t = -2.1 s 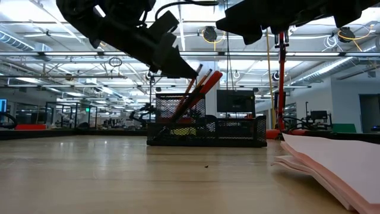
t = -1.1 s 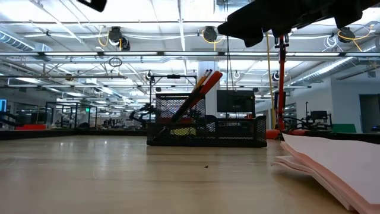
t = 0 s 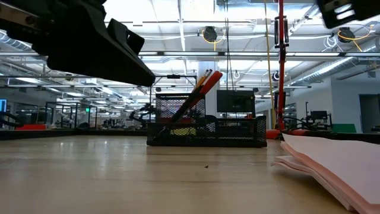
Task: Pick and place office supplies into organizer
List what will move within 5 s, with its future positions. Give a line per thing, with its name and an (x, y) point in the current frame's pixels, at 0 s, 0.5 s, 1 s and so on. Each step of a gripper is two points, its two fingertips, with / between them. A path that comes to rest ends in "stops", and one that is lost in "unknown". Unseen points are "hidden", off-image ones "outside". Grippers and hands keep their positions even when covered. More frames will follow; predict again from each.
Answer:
black pen: hidden hidden hidden hidden hidden hidden hidden (287, 46) (271, 22) (247, 2) (225, 4)
robot's left gripper: (150, 79)/(149, 79) (151, 79)/(149, 79) (151, 80)/(148, 79) (151, 80)/(148, 80) (151, 81)/(147, 80) (151, 81)/(147, 80) (157, 84)/(154, 83) (180, 76)/(179, 75) (195, 33)/(194, 18) outside outside
robot's right gripper: outside outside outside outside outside outside (310, 141)/(307, 140) (251, 17)/(249, 19) outside outside outside

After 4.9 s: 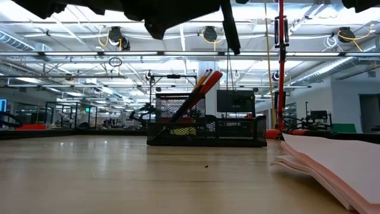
black pen: (226, 4) (221, 1) (222, 1) (256, 36) hidden hidden hidden hidden hidden hidden hidden
robot's left gripper: (219, 1)/outside (224, 8)/outside (224, 1)/outside (221, 9)/(221, 9) (220, 11)/(220, 10) (207, 52)/(207, 50) (193, 61)/(192, 59) (185, 62)/(184, 61) (185, 62)/(183, 61) (185, 62)/(183, 61) (192, 54)/(191, 53)
robot's right gripper: outside outside outside outside outside (241, 45)/(241, 55) (310, 122)/(313, 128) (306, 133)/(313, 137) (343, 168)/(345, 166) (358, 171)/(357, 171) (318, 117)/(317, 118)

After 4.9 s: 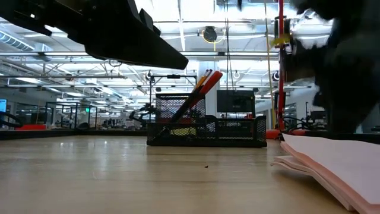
black pen: hidden (283, 51) (261, 2) (255, 1) (241, 1) (237, 1) (236, 2) (221, 19) (202, 40) (184, 61) (181, 77)
robot's left gripper: (186, 61)/(185, 60) (200, 1)/outside outside outside outside outside outside outside outside (190, 33)/(191, 33) (191, 75)/(191, 75)
robot's right gripper: (335, 144)/(334, 144) (274, 43)/(273, 45) outside outside outside outside outside outside/(231, 2) (253, 72)/(249, 78) (253, 72)/(249, 77) (256, 79)/(252, 83)

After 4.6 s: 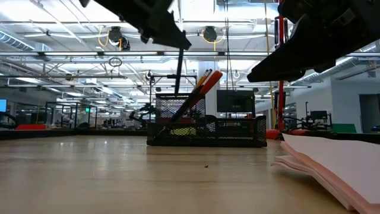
black pen: (180, 65) (181, 80) (182, 95) (183, 110) stops
pink paper notes: (347, 169) (347, 169) (347, 169) (347, 169) (347, 169) (347, 169) (347, 169) (347, 169) (347, 169) (344, 169) (328, 165)
robot's left gripper: (190, 46)/(191, 46) (190, 83)/(191, 83) (190, 95)/(192, 95) (189, 76)/(193, 77) outside outside (168, 33)/(167, 32) (162, 25)/(161, 24) outside (198, 1)/outside (195, 14)/(193, 13)
robot's right gripper: (254, 73)/(250, 78) (257, 80)/(253, 84) (255, 75)/(251, 80) (255, 74)/(251, 79) (256, 74)/(252, 79) (257, 44)/(249, 55) (267, 54)/(264, 55) (293, 47)/(292, 48) outside outside outside

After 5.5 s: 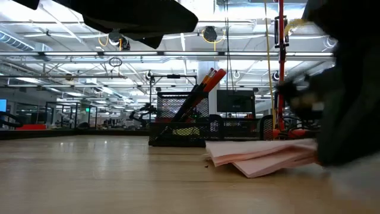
pink paper notes: (267, 156) (267, 156) (267, 156) (267, 156) (267, 156) (262, 156) (236, 156) (209, 156) (216, 152) (218, 150) (219, 149)
robot's left gripper: (193, 22)/(193, 21) (201, 92)/(201, 92) (222, 94)/(222, 93) (225, 81)/(225, 80) (234, 108)/(234, 108) (235, 110)/(235, 110) (235, 112)/(235, 111) (217, 148)/(217, 148) (224, 136)/(224, 136) (189, 132)/(189, 132) (190, 156)/(190, 157)
robot's right gripper: (328, 153)/(328, 153) (289, 107)/(289, 107) outside/(355, 92) outside/(311, 123) (335, 163)/(291, 127) (309, 160)/(273, 127) (294, 163)/(263, 131) (266, 158)/(244, 130) (275, 165)/(248, 135) (268, 160)/(247, 132) (265, 160)/(245, 132)

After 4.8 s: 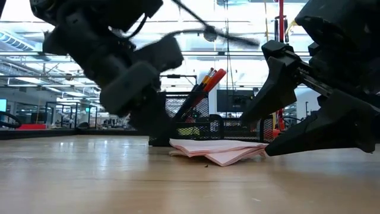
orange pencil: (190, 101) (193, 101) (196, 101) (197, 101) (197, 101) (197, 101) (197, 101) (196, 101) (195, 100) (198, 99) (199, 101)
pink paper notes: (218, 150) (220, 148) (219, 135) (219, 122) (230, 82) (234, 69) (234, 91) (240, 114) (240, 122) (245, 124) (246, 132)
black mesh organizer: (210, 125) (215, 125) (218, 125) (219, 125) (219, 125) (219, 125) (219, 125) (218, 125) (218, 125) (222, 125) (222, 125)
robot's left gripper: (186, 145)/(186, 145) (201, 156)/(201, 156) (203, 156)/(203, 156) (202, 157)/(202, 157) (202, 156)/(202, 156) (180, 145)/(180, 145) (149, 21)/(148, 19) (141, 20)/(139, 18) (139, 24)/(138, 23) stops
robot's right gripper: (268, 160)/(247, 132) (264, 165)/(243, 138) (248, 154)/(236, 136) (252, 140)/(249, 136) (259, 116)/(257, 115) (265, 59)/(264, 57) (252, 89)/(252, 88) (257, 116)/(256, 115) (259, 124)/(256, 119) (263, 115)/(256, 105) (250, 100)/(245, 93)

